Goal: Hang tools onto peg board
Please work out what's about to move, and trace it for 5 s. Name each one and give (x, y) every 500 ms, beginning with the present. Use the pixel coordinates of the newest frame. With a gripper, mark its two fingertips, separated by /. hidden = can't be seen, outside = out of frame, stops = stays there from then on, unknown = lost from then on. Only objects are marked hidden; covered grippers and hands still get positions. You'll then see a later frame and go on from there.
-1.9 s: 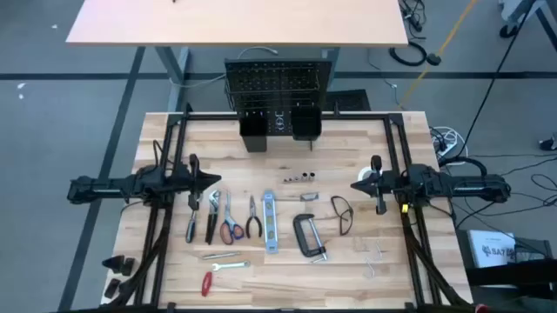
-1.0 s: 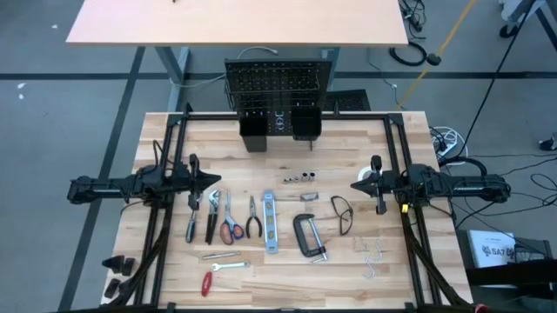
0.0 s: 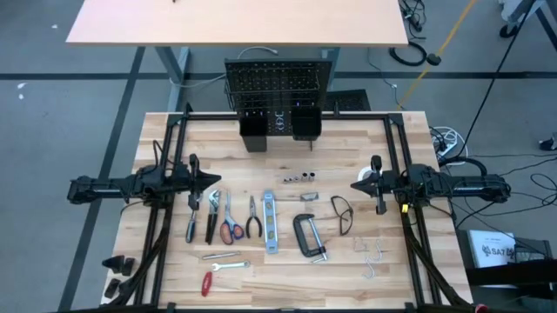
robot's left gripper: (221, 178)/(221, 178) (221, 178)/(221, 178) (221, 178)/(221, 178) (221, 178)/(221, 178) (220, 173)/(220, 173) (212, 164)/(212, 164) (210, 155)/(210, 155) (225, 153)/(225, 155) (230, 157)/(233, 168) (237, 157)/(240, 167) (240, 154)/(242, 166)
robot's right gripper: (350, 186)/(350, 186) (350, 186)/(350, 186) (350, 186)/(350, 186) (350, 186)/(350, 186) (351, 183)/(351, 183) (355, 173)/(355, 172) (354, 164)/(355, 157) (338, 173)/(339, 165) (324, 186)/(325, 178) (322, 187)/(321, 178) (313, 195)/(313, 186)

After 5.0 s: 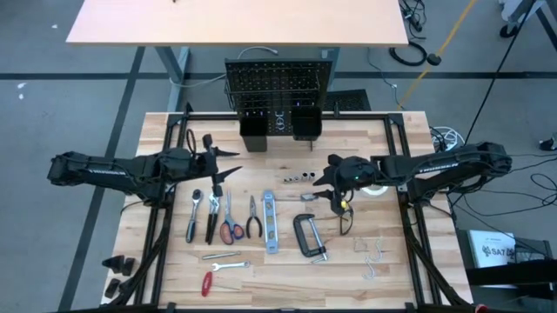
largest chrome socket: (312, 177) (312, 177) (312, 177) (312, 177) (312, 177) (312, 177) (312, 177) hidden hidden (318, 173) (313, 139)
robot's left gripper: (240, 154)/(242, 166) (242, 158)/(243, 170) (244, 160)/(246, 171) stops
robot's right gripper: (313, 195)/(313, 186) (309, 203)/(310, 194) (315, 193)/(317, 185) (313, 182)/(315, 174) (314, 178)/(316, 170) (314, 181)/(317, 167) (309, 180)/(312, 167) (307, 182)/(309, 170) (310, 178)/(311, 174) (316, 174)/(317, 170) (309, 135)/(311, 131)

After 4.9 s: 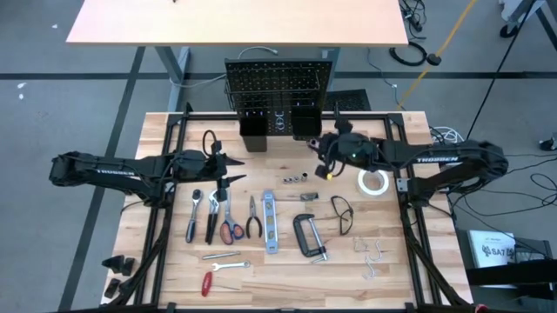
largest chrome socket: (313, 143) (312, 120) stops
large chrome socket: (305, 177) (305, 177) (305, 177) (305, 177) (305, 177) (305, 177) (305, 177) (305, 177) (305, 175) (309, 171) (312, 153)
robot's right gripper: (309, 143)/(311, 139) (309, 121)/(312, 117) (307, 123)/(314, 112) (305, 132)/(313, 118) (306, 186)/(309, 172) (304, 182)/(308, 170) (300, 178)/(305, 167) (298, 179)/(303, 168) (301, 176)/(302, 172) (306, 173)/(307, 169) (308, 153)/(310, 148)

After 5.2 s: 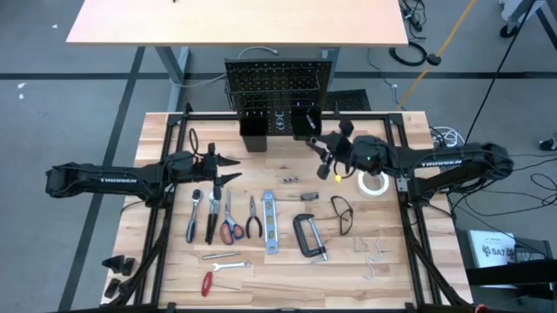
large chrome socket: (312, 142) (312, 123) (311, 125) stops
medium chrome socket: (297, 179) (297, 179) (297, 179) (297, 179) (297, 179) (297, 179) (297, 179) (297, 179) (297, 179) hidden (305, 155)
robot's right gripper: (307, 141)/(309, 137) (307, 123)/(309, 119) (305, 123)/(312, 112) (300, 135)/(308, 120) (294, 189)/(295, 173) (293, 194)/(295, 180) (293, 186)/(297, 172) (294, 183)/(297, 170) (294, 180)/(295, 176) (298, 177)/(299, 174) (306, 145)/(308, 141)

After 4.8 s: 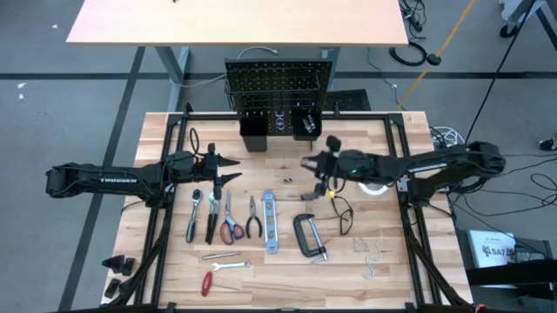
medium chrome socket: (305, 162) (306, 144) (307, 127) (306, 118) hidden hidden hidden (298, 118) stops
robot's left gripper: (240, 164)/(242, 174) (240, 163)/(242, 173) (240, 163)/(242, 173) (240, 163)/(242, 173) (240, 163)/(242, 173) (240, 163)/(242, 173) (242, 170)/(242, 181) (242, 188)/(239, 198) (244, 173)/(245, 183) (243, 166)/(245, 176) (245, 175)/(245, 185)
robot's right gripper: (302, 163)/(303, 159) (309, 130)/(312, 127) (310, 120)/(313, 117) (301, 120)/(303, 117) (298, 124)/(306, 112) (299, 143)/(306, 129) (295, 185)/(299, 171) (292, 186)/(296, 174) (290, 187)/(293, 175) stops

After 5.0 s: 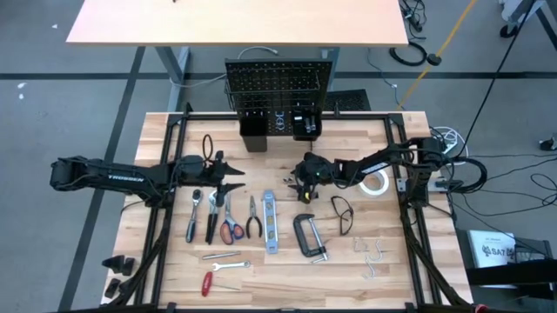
small chrome socket: (291, 180) (289, 180) hidden hidden (306, 142) (310, 125) hidden hidden hidden (312, 127) (312, 127)
robot's left gripper: (245, 175)/(245, 185) (245, 175)/(245, 185) (245, 174)/(245, 185) (246, 173)/(246, 183) (245, 161)/(247, 170) (240, 151)/(245, 159) (240, 152)/(245, 160) (240, 152)/(245, 161) (241, 153)/(245, 162) (241, 153)/(245, 162) (243, 157)/(246, 166)
robot's right gripper: (288, 185)/(290, 173) (288, 185)/(289, 177) (291, 182)/(291, 179) (294, 171)/(295, 168) (303, 139)/(304, 136) (309, 124)/(311, 121) (300, 121)/(301, 119) (297, 125)/(303, 115) (310, 134)/(316, 124) (309, 166)/(313, 156) (299, 186)/(302, 176)

